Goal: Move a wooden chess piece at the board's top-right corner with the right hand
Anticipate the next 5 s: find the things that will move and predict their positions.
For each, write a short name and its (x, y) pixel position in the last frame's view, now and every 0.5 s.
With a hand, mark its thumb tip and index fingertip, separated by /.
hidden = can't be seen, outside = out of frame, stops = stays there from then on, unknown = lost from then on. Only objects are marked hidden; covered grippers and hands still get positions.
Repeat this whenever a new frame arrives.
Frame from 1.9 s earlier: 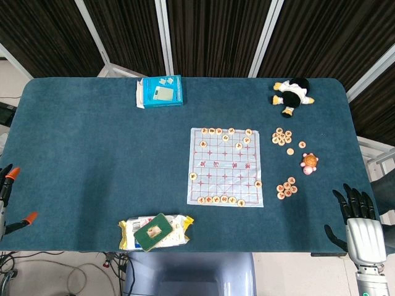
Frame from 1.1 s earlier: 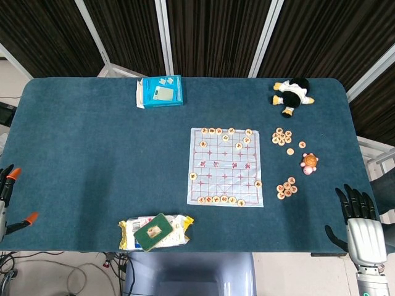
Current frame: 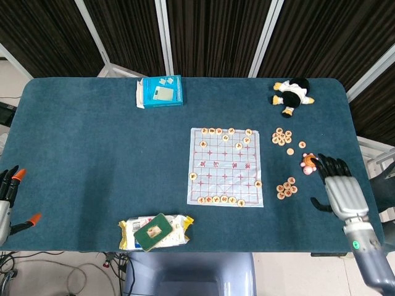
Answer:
right robot hand: (312, 199)/(311, 159) (280, 166)/(277, 136) (259, 152)/(260, 125) (256, 150)/(256, 124) (253, 147)/(253, 123) (249, 146)/(250, 125) (248, 147)/(248, 128) (248, 147)/(248, 130) stops

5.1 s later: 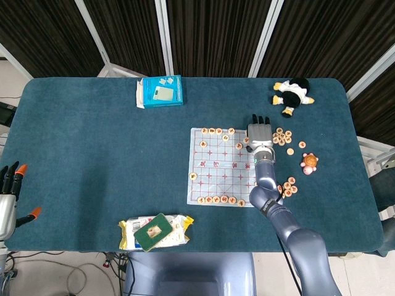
round wooden chess piece: (247, 141) (246, 141) (246, 142) (246, 142) (246, 142) (246, 142) (246, 141) (250, 138) (257, 140) stops
right robot hand: (248, 147)/(247, 133) (247, 147)/(247, 133) (246, 147)/(246, 134) (245, 147)/(246, 135) (245, 147)/(246, 135) (245, 147)/(246, 136) (245, 145)/(246, 134) (249, 142)/(251, 132) (256, 145)/(257, 134) stops

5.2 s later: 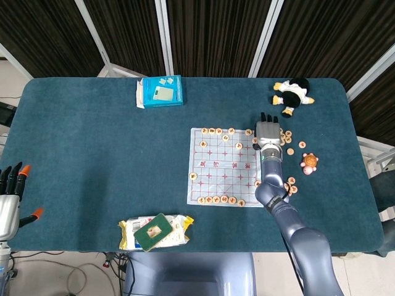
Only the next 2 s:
left robot hand: (43, 208)/(30, 166) (42, 208)/(29, 165) (42, 208)/(30, 165) (41, 207)/(27, 163) (38, 205)/(23, 162)
right robot hand: (254, 146)/(256, 134) (254, 145)/(255, 133) (254, 140)/(256, 125) (279, 160)/(282, 137) (312, 190)/(315, 159)

